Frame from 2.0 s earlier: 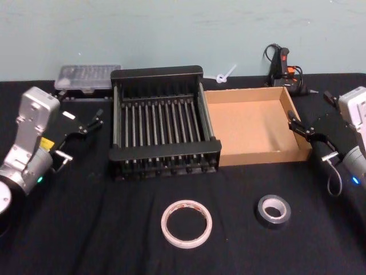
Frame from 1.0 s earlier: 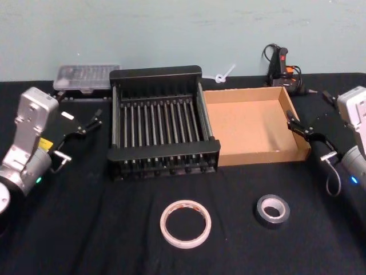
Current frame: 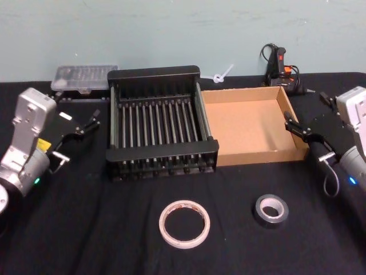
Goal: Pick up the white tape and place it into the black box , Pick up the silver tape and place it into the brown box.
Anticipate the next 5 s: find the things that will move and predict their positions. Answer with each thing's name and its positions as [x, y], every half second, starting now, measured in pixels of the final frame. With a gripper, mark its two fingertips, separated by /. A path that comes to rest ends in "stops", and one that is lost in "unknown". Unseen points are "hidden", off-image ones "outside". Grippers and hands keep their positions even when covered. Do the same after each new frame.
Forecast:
silver tape roll: [271, 211] [271, 211] [271, 211] [271, 211] [272, 211] [273, 211] [273, 211] [273, 211] [273, 211] [275, 209] [278, 207]
robot's right gripper: [290, 112]/[323, 96] [287, 115]/[320, 99] [281, 125]/[314, 109] [274, 151]/[305, 134] [275, 176]/[305, 159] [273, 195]/[301, 177] [272, 202]/[298, 184] [270, 203]/[297, 185] [270, 202]/[296, 185] [276, 198]/[290, 189] [282, 195]/[286, 192]

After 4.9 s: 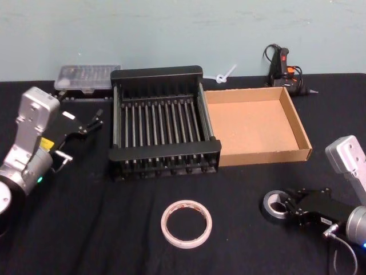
silver tape roll: [278, 207] [280, 196] [282, 180] [278, 145] [271, 113] [259, 102] [251, 105] [249, 111] [248, 121] stops
robot's right gripper: [282, 196]/[287, 192] [282, 194]/[287, 191] [286, 172]/[291, 169] [286, 135]/[291, 132] [281, 101]/[285, 98] [267, 88]/[272, 85] [257, 97]/[261, 95] [256, 97]/[263, 94] [249, 99]/[268, 90] [245, 102]/[272, 88] [247, 100]/[274, 87]

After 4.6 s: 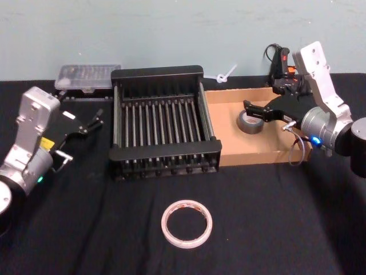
robot's right gripper: [245, 102]/[272, 88] [248, 101]/[276, 88] [257, 125]/[284, 108] [248, 163]/[273, 142] [213, 186]/[232, 159] [192, 203]/[208, 174] [186, 214]/[200, 185] [185, 218]/[199, 189] stops

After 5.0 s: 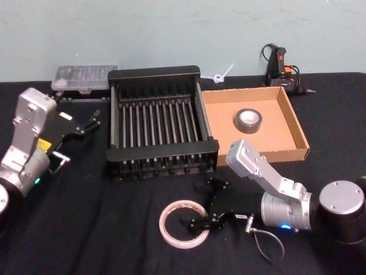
white tape roll: [184, 224] [184, 224] [185, 224] [188, 225] [189, 226] [190, 221] [195, 187] [195, 138] [189, 102] [177, 94] [169, 100]
robot's right gripper: [184, 217]/[198, 187] [184, 219]/[198, 189] [184, 216]/[197, 190] [188, 209]/[194, 197] [192, 205]/[193, 201] [192, 198]/[194, 195] [199, 164]/[201, 161] [203, 117]/[206, 114] [202, 79]/[204, 76] [187, 76]/[189, 74] [182, 86]/[184, 84]

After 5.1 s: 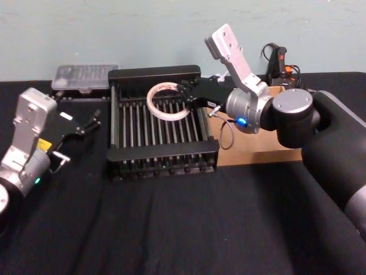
white tape roll: [169, 101] [169, 117] [169, 124] stops
robot's right gripper: [182, 86]/[184, 84] [179, 87]/[186, 82] [173, 91]/[190, 78] [170, 93]/[194, 76] [181, 81]/[206, 64] [225, 75]/[254, 61] [255, 93]/[287, 80] [255, 108]/[286, 95] stops

